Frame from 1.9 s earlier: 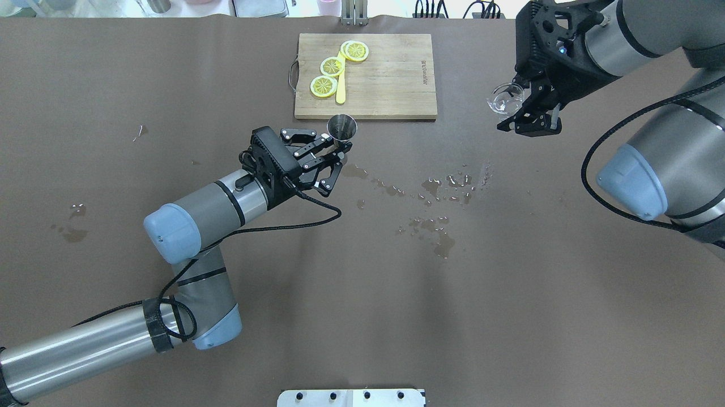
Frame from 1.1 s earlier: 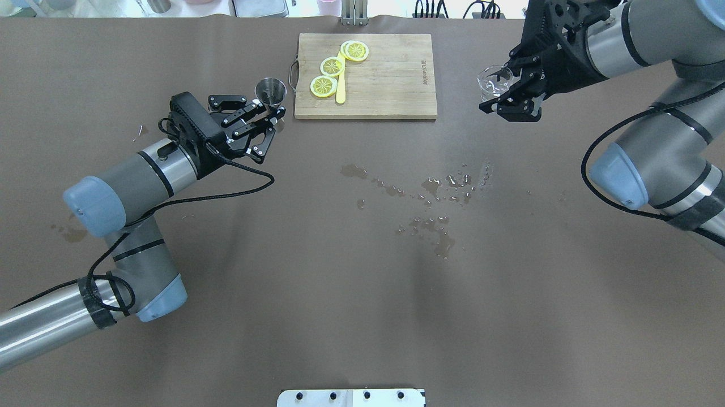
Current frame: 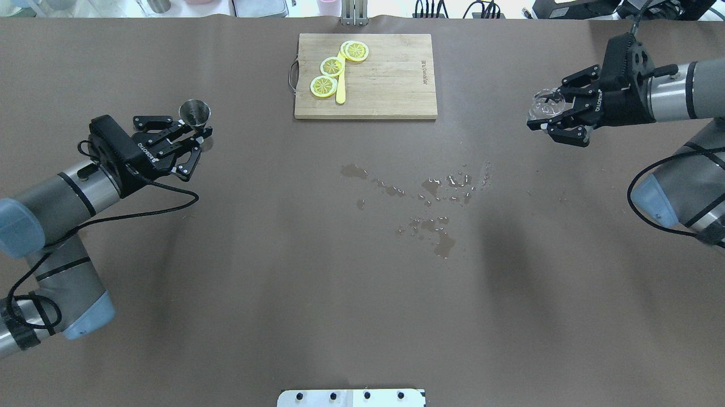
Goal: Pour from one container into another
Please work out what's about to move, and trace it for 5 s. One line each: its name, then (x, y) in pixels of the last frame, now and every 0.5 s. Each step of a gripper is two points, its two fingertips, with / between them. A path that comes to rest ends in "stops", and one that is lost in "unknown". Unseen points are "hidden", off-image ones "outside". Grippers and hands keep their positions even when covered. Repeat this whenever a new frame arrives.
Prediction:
steel jigger: (198, 124) (177, 122) (161, 105) (173, 101) (152, 103) (139, 109) (128, 114) (130, 126) (128, 134) (128, 138) (130, 142)
small clear glass cup: (547, 105) (558, 120) (564, 146) (542, 157) (530, 170) (525, 178) (519, 178) (516, 174) (512, 171) stops
robot's left gripper: (199, 122)/(206, 130) (170, 116)/(178, 123) (166, 103)/(174, 109) (178, 99)/(187, 104) (157, 102)/(166, 105) (142, 108)/(152, 109) (131, 110)/(141, 110) (135, 123)/(145, 122) (130, 132)/(140, 131) (129, 134)/(138, 133) (131, 139)/(140, 137)
robot's right gripper: (530, 127)/(536, 106) (548, 146)/(553, 126) (549, 160)/(552, 141) (529, 168)/(531, 149) (518, 183)/(520, 164) (517, 188)/(518, 169) (512, 187)/(513, 168) (507, 183)/(509, 164) (503, 180)/(505, 162) stops

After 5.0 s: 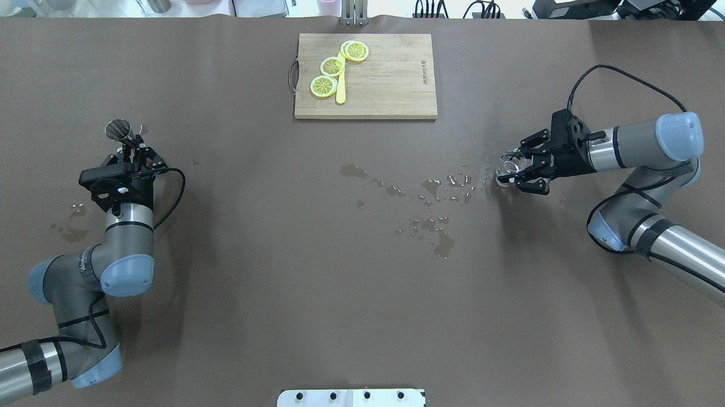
robot's left gripper: (131, 139)/(141, 137) (133, 141)/(142, 139) (127, 142)/(148, 139) (112, 148)/(155, 140) (100, 162)/(145, 156) (79, 155)/(131, 153) (64, 111)/(119, 124) (4, 67)/(57, 88) outside outside outside
robot's right gripper: (499, 179)/(501, 161) (500, 184)/(503, 158) (502, 187)/(506, 154) (501, 187)/(505, 152) (503, 179)/(507, 144) (506, 168)/(512, 133) (520, 139)/(529, 106) (537, 110)/(554, 82) (565, 102)/(591, 82) (619, 89)/(655, 76) (672, 92)/(714, 83)

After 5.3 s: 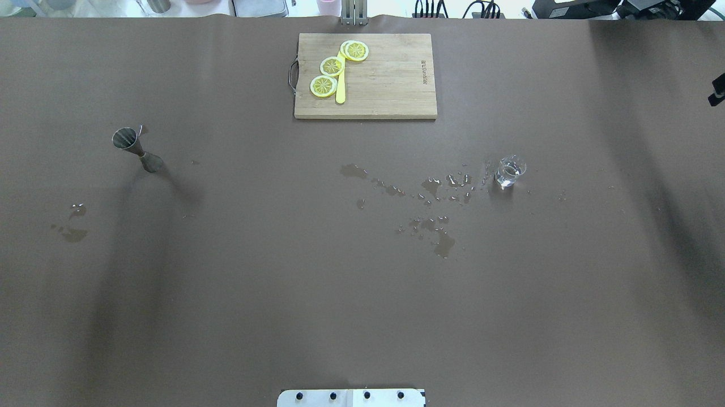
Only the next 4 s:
robot's right gripper: (709, 101)/outside outside outside stops

